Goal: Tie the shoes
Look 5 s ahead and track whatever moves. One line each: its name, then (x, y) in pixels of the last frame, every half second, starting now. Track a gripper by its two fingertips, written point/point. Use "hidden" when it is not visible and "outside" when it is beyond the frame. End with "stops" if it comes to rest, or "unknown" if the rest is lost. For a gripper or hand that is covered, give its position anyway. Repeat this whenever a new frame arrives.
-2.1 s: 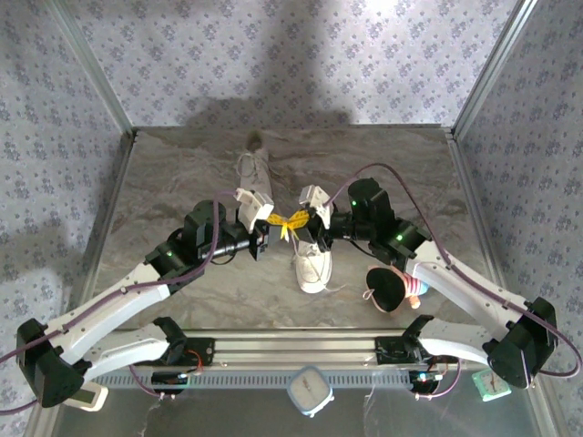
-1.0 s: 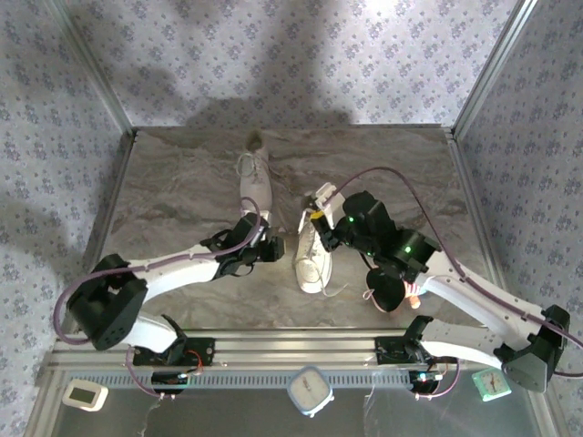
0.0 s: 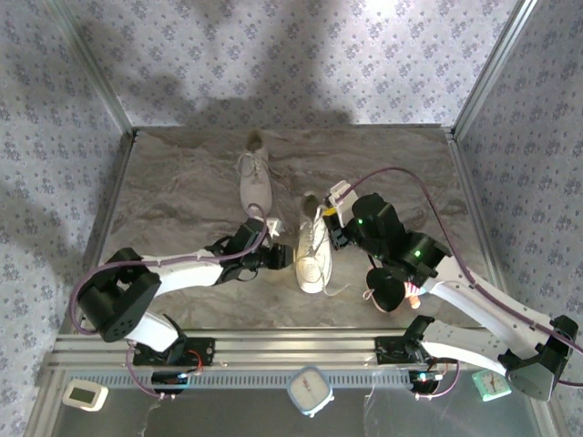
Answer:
robot's left gripper: (283, 254)/(293, 254) (282, 252)/(292, 260) (284, 260)/(292, 269) (291, 257)/(298, 266) (296, 261)/(296, 261) (292, 252)/(292, 252) (289, 250)/(289, 250) (286, 244)/(286, 244) stops
robot's right gripper: (327, 212)/(327, 212) (324, 214)/(325, 214) (324, 215)/(324, 214) (324, 215)/(324, 214) (324, 215)/(324, 214) (312, 218)/(313, 218) (307, 227)/(307, 227) (306, 232)/(307, 232) (306, 242)/(306, 242) (304, 248)/(304, 248) (301, 253)/(310, 244)

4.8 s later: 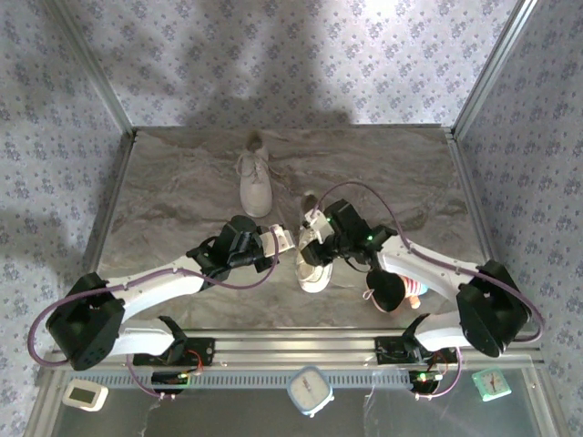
robot's left gripper: (286, 244)/(286, 244) (287, 244)/(287, 244) (287, 244)/(287, 244) (288, 244)/(288, 244) (278, 229)/(288, 244) (270, 242)/(279, 255) (287, 240)/(292, 253) (293, 243)/(296, 254) (296, 250)/(296, 254) (287, 250)/(287, 250) (291, 247)/(293, 256)
robot's right gripper: (303, 253)/(309, 248) (298, 250)/(308, 239) (296, 254)/(307, 241) (300, 252)/(304, 247) (305, 239)/(305, 239) (311, 234)/(311, 234) stops

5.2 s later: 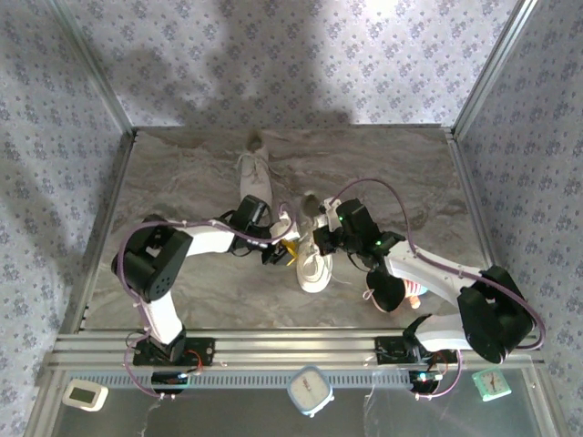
robot's left gripper: (295, 249)/(297, 257) (298, 254)/(298, 259) (289, 257)/(289, 257) (290, 250)/(293, 261) (293, 249)/(295, 259) (296, 247)/(299, 257) (299, 251)/(299, 251) (287, 247)/(287, 247) (271, 237)/(271, 237) (260, 227)/(260, 227) (261, 222)/(261, 222)
robot's right gripper: (315, 233)/(315, 233) (314, 234)/(315, 234) (314, 234)/(315, 234) (319, 235)/(320, 235) (325, 234)/(325, 234) (325, 234)/(325, 234) (325, 235)/(325, 235) (323, 236)/(323, 236) (301, 250)/(313, 239) (332, 265)/(348, 261) (337, 277)/(350, 273)

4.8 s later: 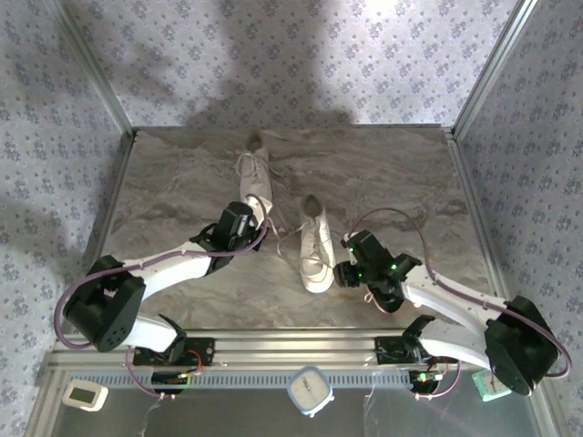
robot's left gripper: (262, 221)/(262, 221) (259, 222)/(259, 222) (258, 221)/(258, 221) (244, 209)/(244, 209) (229, 194)/(229, 194) (198, 191)/(198, 191) (165, 224)/(165, 224) (163, 229)/(163, 229) (160, 236)/(160, 236) (163, 229)/(163, 229) (196, 205)/(196, 205)
robot's right gripper: (338, 273)/(351, 270) (338, 277)/(351, 273) (343, 275)/(345, 275) (358, 249)/(358, 249) (392, 228)/(392, 228) (422, 219)/(423, 219) (442, 233)/(442, 233) (456, 233)/(456, 233) (460, 237)/(460, 237) (453, 227)/(453, 228) (363, 201)/(364, 201)

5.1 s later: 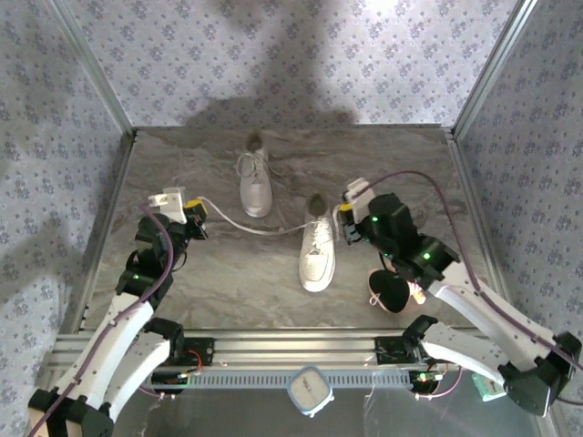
robot's left gripper: (200, 202)/(200, 202) (210, 203)/(210, 203) (220, 209)/(220, 209) (229, 214)/(229, 214) (235, 216)/(235, 216) (264, 201)/(264, 201) (292, 187)/(292, 187) (292, 183)/(292, 183) (292, 183)/(292, 183) (291, 182)/(291, 182) (295, 167)/(295, 167)
robot's right gripper: (344, 207)/(344, 207) (301, 194)/(301, 194) (276, 187)/(276, 187) (259, 205)/(260, 205) (255, 209)/(267, 197) (334, 212)/(350, 211) (338, 223)/(347, 229) (333, 225)/(341, 231) (330, 225)/(336, 231) (334, 229)/(334, 229) (332, 225)/(332, 225)

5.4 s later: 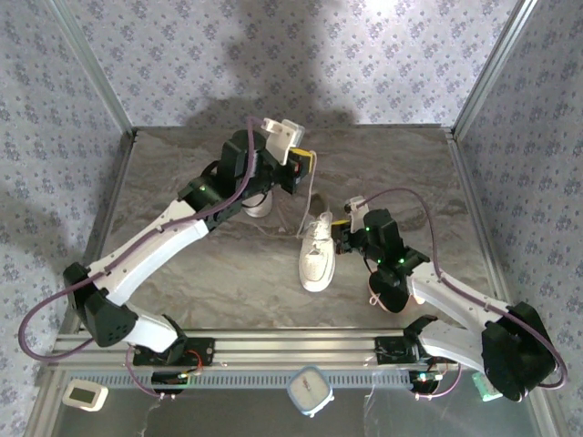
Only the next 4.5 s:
robot's left gripper: (310, 157)/(310, 157) (315, 173)/(315, 173) (299, 186)/(299, 186) (294, 172)/(294, 172) (315, 151)/(315, 151) (321, 150)/(321, 150) (301, 124)/(301, 124) (343, 127)/(343, 127) (373, 162)/(373, 162) (376, 182)/(382, 188)
robot's right gripper: (332, 225)/(332, 225) (324, 208)/(324, 208) (307, 206)/(307, 206) (314, 214)/(314, 215) (321, 229)/(322, 229) (323, 234)/(324, 233) (325, 235)/(325, 235) (322, 237)/(323, 237) stops

